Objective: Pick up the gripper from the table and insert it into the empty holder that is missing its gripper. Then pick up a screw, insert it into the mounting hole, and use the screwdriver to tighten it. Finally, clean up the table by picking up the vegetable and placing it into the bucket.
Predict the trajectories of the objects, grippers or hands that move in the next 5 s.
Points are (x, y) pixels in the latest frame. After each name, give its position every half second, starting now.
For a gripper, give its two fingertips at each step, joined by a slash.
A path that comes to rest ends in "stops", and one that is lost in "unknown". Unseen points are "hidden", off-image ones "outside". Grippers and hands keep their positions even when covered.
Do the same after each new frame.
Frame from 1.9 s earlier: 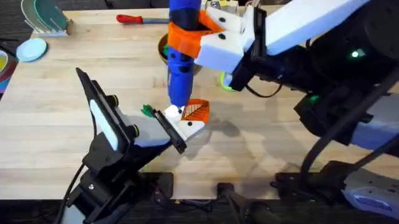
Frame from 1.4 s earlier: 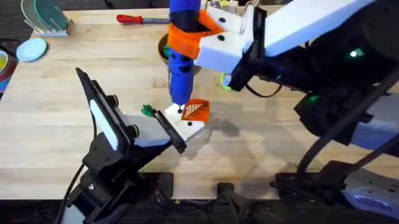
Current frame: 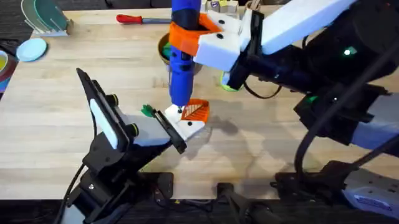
blue electric screwdriver: (183, 47) (183, 48) (181, 49) (182, 45) (179, 46) (172, 57) (167, 56) (167, 55) (169, 47) (178, 22) (177, 41)
right gripper: (170, 33)/(175, 18) (169, 34)/(175, 19) (167, 38)/(173, 22) (167, 36)/(172, 18) (164, 39)/(169, 21) (155, 54)/(159, 36) (150, 54)/(153, 36) (148, 54)/(152, 36) (149, 44)/(153, 28) (158, 12)/(163, 2) (159, 32)/(162, 14)

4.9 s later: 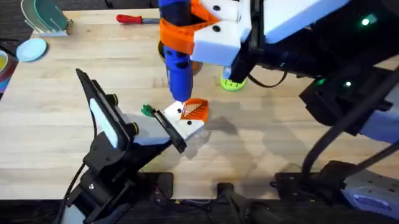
blue electric screwdriver: (178, 39) (171, 48) (166, 51) (166, 48) (168, 48) (169, 48) (172, 49) (173, 49) (172, 39) (217, 25) (261, 40)
right gripper: (160, 29)/(164, 12) (153, 41)/(157, 24) (148, 46)/(152, 29) (148, 43)/(151, 26) (149, 42)/(153, 25) (152, 42)/(155, 26) (155, 43)/(158, 26) (156, 42)/(160, 26) (154, 33)/(159, 15) (205, 11)/(209, 2) (251, 36)/(255, 26)

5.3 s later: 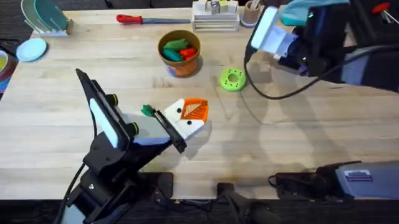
blue electric screwdriver: (289, 55) (292, 62) stops
left gripper: (206, 100)/(208, 102) (206, 100)/(208, 102) (198, 93)/(217, 111) (180, 82)/(207, 98) (158, 74)/(187, 76) (139, 75)/(168, 68) (122, 68)/(152, 56) (118, 74)/(154, 68) (127, 94)/(165, 89) (132, 108)/(164, 98) (135, 117)/(160, 104)
right gripper: (279, 62)/(282, 48) (273, 70)/(285, 41) (266, 59)/(286, 24) (262, 47)/(286, 15) (259, 41)/(286, 12) (257, 42)/(284, 12) stops

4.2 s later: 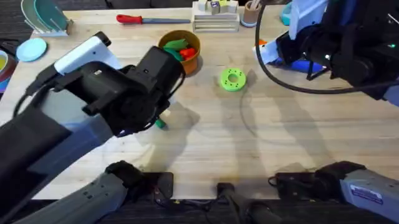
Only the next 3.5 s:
green toy asparagus bunch: (153, 116) (153, 117) (153, 117) (153, 117) (153, 78) (153, 39) (164, 42) (174, 45)
left gripper: (129, 101)/(167, 95) (133, 111)/(163, 100) (137, 120)/(158, 105) (140, 129)/(154, 111) (143, 82)/(154, 70) (145, 35)/(154, 29) (149, 43)/(170, 28) (152, 50)/(186, 27)

